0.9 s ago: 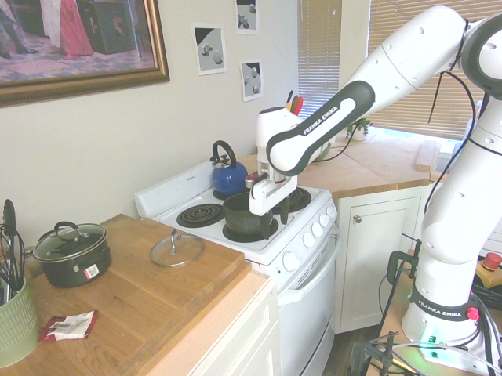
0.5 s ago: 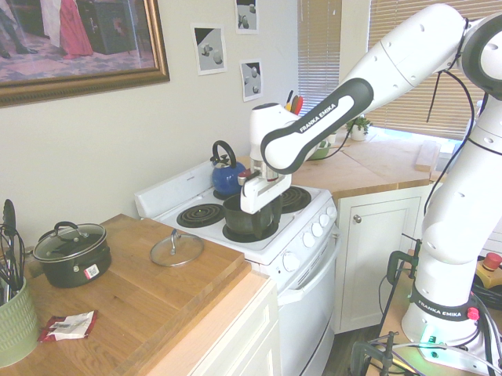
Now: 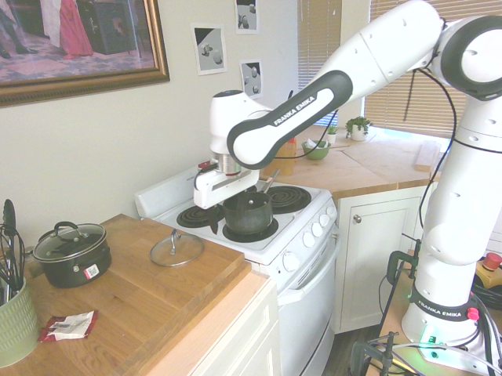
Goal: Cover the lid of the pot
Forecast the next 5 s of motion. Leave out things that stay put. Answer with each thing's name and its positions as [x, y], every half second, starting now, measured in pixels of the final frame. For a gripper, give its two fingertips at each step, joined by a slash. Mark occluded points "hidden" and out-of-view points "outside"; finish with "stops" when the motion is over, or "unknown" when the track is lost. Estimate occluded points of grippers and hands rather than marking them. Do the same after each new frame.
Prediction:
glass pot lid: [177, 249] [177, 249] [177, 249] [177, 249] [177, 249] [177, 249] [178, 249] [181, 248] [184, 234] [187, 221] [195, 206]
robot gripper: [215, 233]/[242, 220] [173, 236]/[204, 225] [164, 239]/[197, 233] [165, 247]/[198, 241] [165, 244]/[196, 239] [167, 244]/[194, 239] [172, 243]/[190, 240] [176, 243]/[184, 242] [180, 229]/[187, 228] [183, 215]/[189, 213] [191, 200]/[197, 199]

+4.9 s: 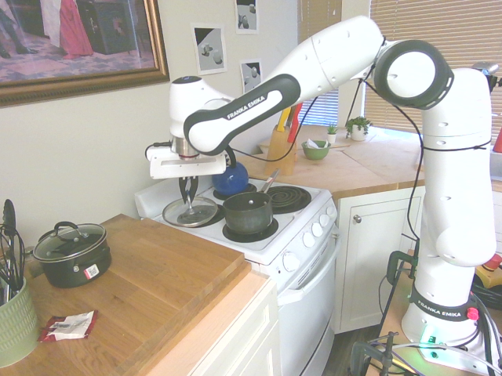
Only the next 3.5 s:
glass pot lid: [190, 211] [210, 193] [234, 189] [244, 192] [247, 197] stops
robot gripper: [186, 204]/[191, 203] [206, 187]/[212, 186] [230, 183]/[236, 183] [241, 186]/[246, 185] [243, 192]/[247, 191] [242, 194]/[247, 193] [238, 193]/[249, 191] [235, 191]/[250, 190]

